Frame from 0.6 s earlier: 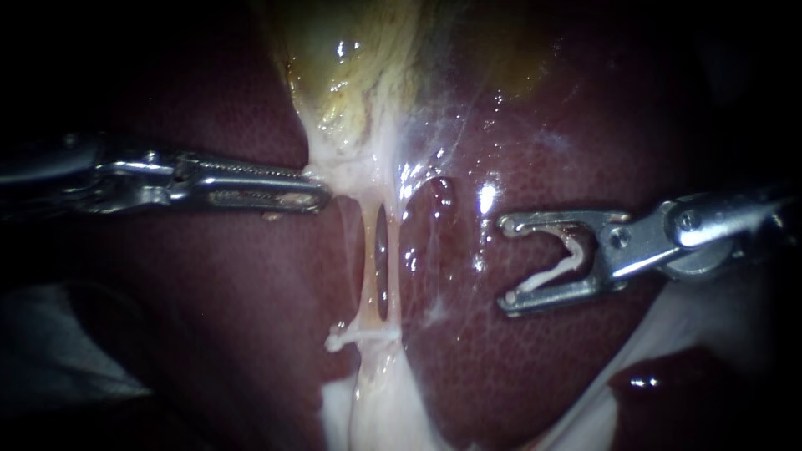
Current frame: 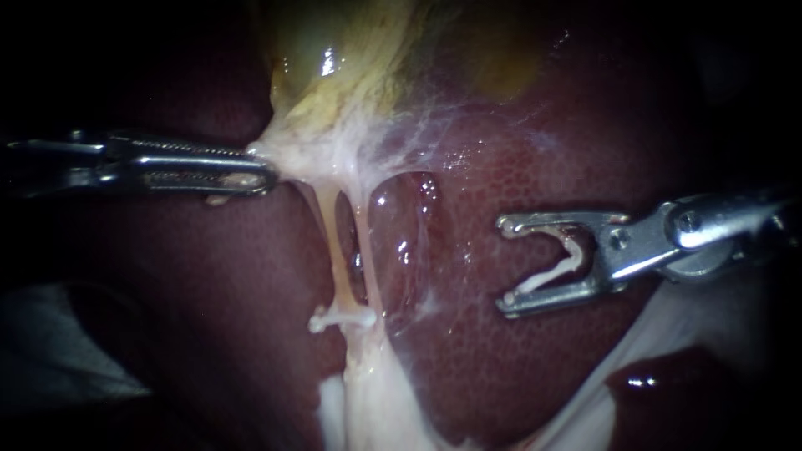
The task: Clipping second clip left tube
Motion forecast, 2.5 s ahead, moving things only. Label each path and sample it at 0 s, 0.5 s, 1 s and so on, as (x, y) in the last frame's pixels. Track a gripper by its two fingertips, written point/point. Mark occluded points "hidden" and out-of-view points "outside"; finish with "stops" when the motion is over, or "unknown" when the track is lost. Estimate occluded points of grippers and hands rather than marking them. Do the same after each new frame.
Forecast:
white surgical clip: (551, 258) (473, 276) (393, 287) (375, 302) (357, 316) (342, 328)
white surgical clip: (342, 318) (343, 320) (343, 321) (339, 325) (334, 330) (331, 333)
right gripper: (499, 224)/(499, 304) (426, 246)/(422, 323) (353, 261)/(345, 328) (331, 276)/(325, 343) (309, 291)/(306, 359) (291, 303)/(291, 371)

